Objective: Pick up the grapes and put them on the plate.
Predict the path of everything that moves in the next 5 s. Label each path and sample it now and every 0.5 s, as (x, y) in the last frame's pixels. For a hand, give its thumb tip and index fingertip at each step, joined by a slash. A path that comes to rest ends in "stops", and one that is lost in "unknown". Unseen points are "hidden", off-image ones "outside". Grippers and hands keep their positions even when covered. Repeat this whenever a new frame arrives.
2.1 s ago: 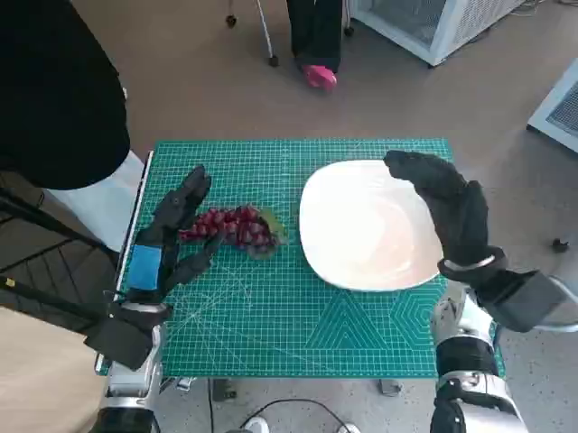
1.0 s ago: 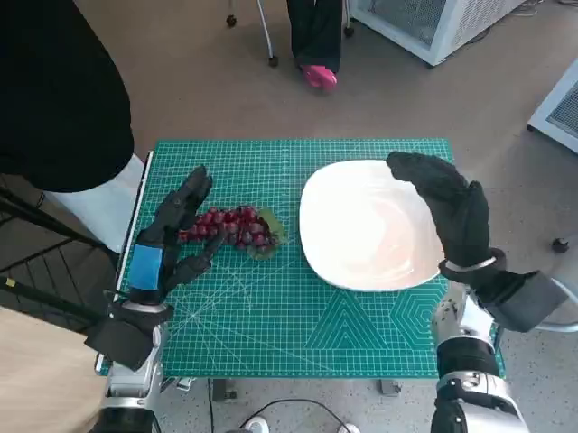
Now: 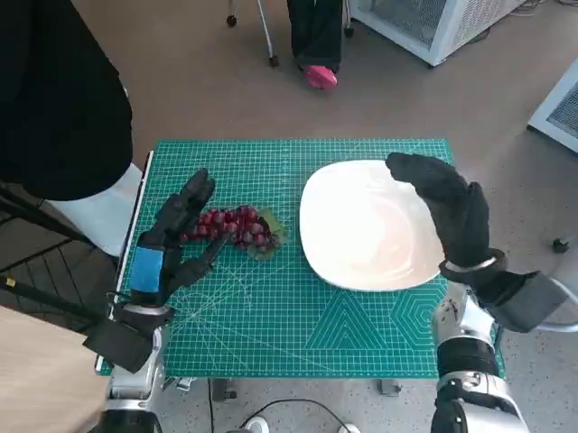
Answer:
left robot hand: (228, 235)/(213, 180) (229, 235)/(214, 180) (227, 236)/(220, 169) (233, 237)/(229, 168) (240, 238)/(240, 169) (237, 242)/(242, 176) (237, 242)/(246, 181) (237, 241)/(248, 184) (237, 241)/(250, 187) (236, 240)/(249, 190) (235, 238)/(247, 193)
right robot hand: (475, 184)/(388, 160) (475, 184)/(388, 160) (476, 182)/(389, 159) (476, 180)/(389, 157) (475, 179)/(388, 154) (477, 179)/(390, 154) (477, 179)/(389, 154) (480, 178)/(392, 153) (483, 178)/(395, 153) stops

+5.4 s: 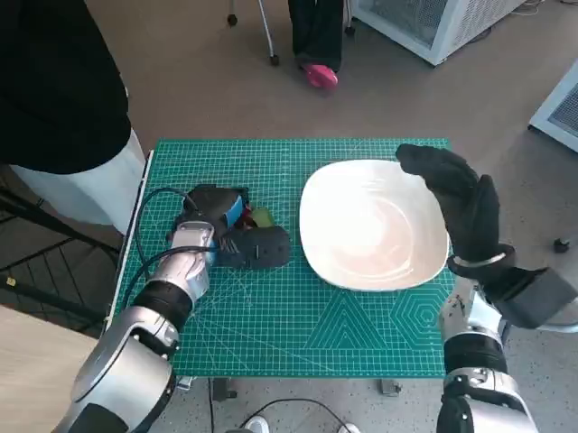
bunch of red grapes: (228, 228) (227, 228) (226, 228) (225, 226) (235, 193) (242, 186) (274, 189) (306, 193) (339, 197) (353, 212) (361, 219)
left robot hand: (234, 237)/(246, 195) (233, 237)/(245, 195) (232, 237)/(244, 195) (231, 235)/(243, 193) (241, 201)/(253, 152) (248, 194)/(260, 141) (281, 197)/(297, 144) (313, 201)/(333, 148) (346, 204)/(369, 152) (361, 218)/(384, 170) (369, 224)/(392, 177)
right robot hand: (487, 177)/(398, 152) (486, 177)/(398, 152) (486, 178)/(397, 152) (487, 178)/(398, 152) (489, 177)/(399, 151) (488, 175)/(398, 150) (496, 177)/(405, 150) (504, 180)/(411, 150) (512, 182)/(417, 150) (523, 189)/(428, 151) (532, 193)/(435, 152)

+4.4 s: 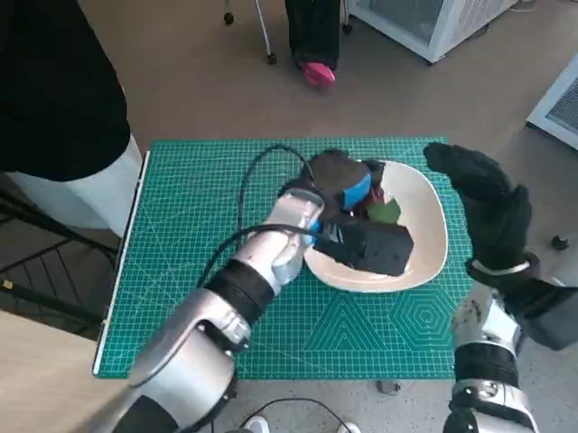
bunch of red grapes: (351, 210) (360, 218) (363, 222) (364, 226) (365, 230) stops
left robot hand: (359, 216)/(382, 168) (368, 224)/(392, 177) (370, 227)/(395, 180) (370, 229)/(397, 178) (370, 231)/(400, 176) (356, 218)/(383, 160) (303, 206)/(318, 141) (240, 209)/(241, 138) (216, 213)/(210, 135) (220, 217)/(210, 140) (225, 221)/(211, 145)
right robot hand: (521, 188)/(426, 151) (533, 194)/(436, 152) (527, 191)/(433, 151) (522, 191)/(429, 152) (517, 190)/(426, 153) (511, 187)/(422, 151) (500, 182)/(412, 149) (487, 181)/(401, 150) (480, 180)/(394, 151) (482, 178)/(396, 149) (485, 176)/(397, 147)

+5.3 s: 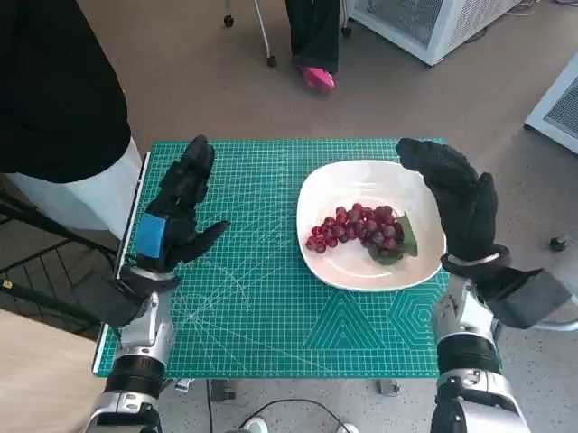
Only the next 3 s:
left robot hand: (228, 224)/(211, 148) (235, 224)/(219, 149) (243, 224)/(226, 149) (247, 221)/(228, 145) (246, 218)/(225, 141) (244, 218)/(225, 138) (243, 217)/(224, 136)

